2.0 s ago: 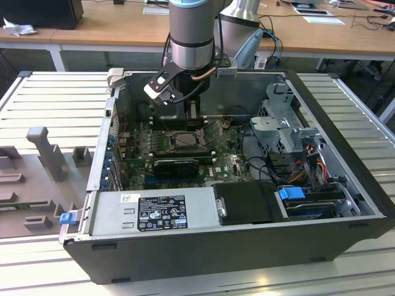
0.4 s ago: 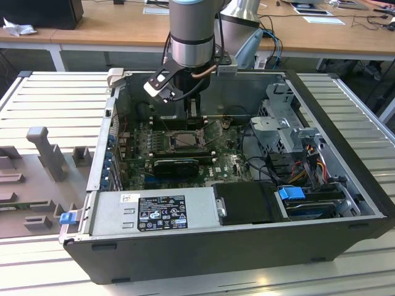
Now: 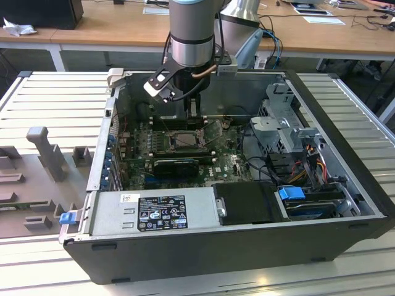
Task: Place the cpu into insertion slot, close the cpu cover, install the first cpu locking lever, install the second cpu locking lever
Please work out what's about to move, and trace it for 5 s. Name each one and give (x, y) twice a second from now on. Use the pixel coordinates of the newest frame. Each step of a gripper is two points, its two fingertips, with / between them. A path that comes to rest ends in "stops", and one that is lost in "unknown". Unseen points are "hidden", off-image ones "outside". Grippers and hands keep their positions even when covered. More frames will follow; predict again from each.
gripper: (192, 129)/(192, 129) (192, 129)/(192, 129) (192, 128)/(192, 128) (192, 126)/(192, 126) (193, 125)/(193, 125) (193, 125)/(193, 125) (193, 125)/(193, 125) (195, 125)/(195, 125) (198, 125)/(198, 125) stops

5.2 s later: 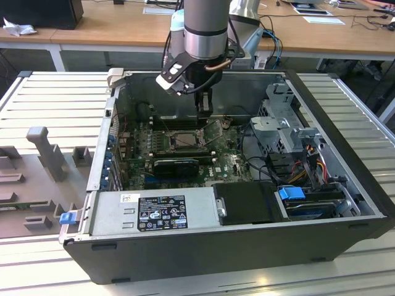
gripper: (201, 125)/(201, 125) (203, 125)/(203, 125) (205, 125)/(205, 124) (208, 125)/(208, 124) (211, 124)/(211, 124) (217, 124)/(217, 124) (224, 125)/(223, 124) (230, 126)/(230, 126) (229, 129)/(229, 129) (226, 130)/(226, 129) (225, 130)/(225, 129)

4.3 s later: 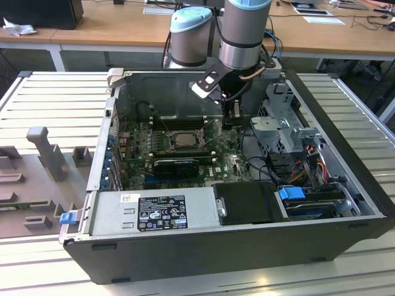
metal CPU socket cover: (211, 131) (209, 131) (206, 130) (204, 130) (202, 129) (201, 129) (200, 129) (199, 129) (198, 129) (189, 137) (186, 139)
gripper: (227, 130)/(226, 129) (225, 130)/(225, 129) (223, 130)/(223, 130) (219, 130)/(219, 130) (216, 130)/(216, 130) (214, 130)/(214, 130) (212, 130)/(212, 130) (209, 130)/(209, 129) (205, 130)/(205, 129) (202, 130)/(202, 130) (201, 131)/(201, 131)

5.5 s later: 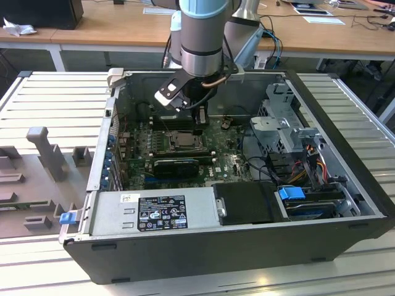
gripper: (197, 135)/(197, 135) (187, 136)/(187, 136) (180, 138)/(180, 138) (179, 140)/(179, 140) (181, 141)/(181, 140) (184, 138)/(184, 138) (185, 137)/(185, 137) (186, 137)/(186, 137) (186, 136)/(186, 136) (187, 133)/(187, 133) (187, 131)/(187, 131)

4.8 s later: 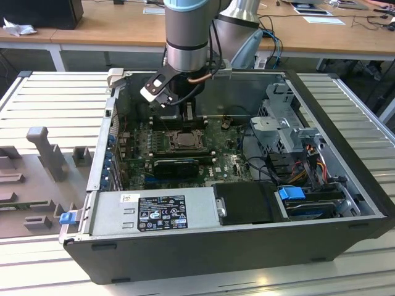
gripper: (187, 132)/(187, 132) (187, 127)/(187, 127) (187, 123)/(187, 122) (187, 118)/(187, 118) (188, 114)/(188, 114) stops

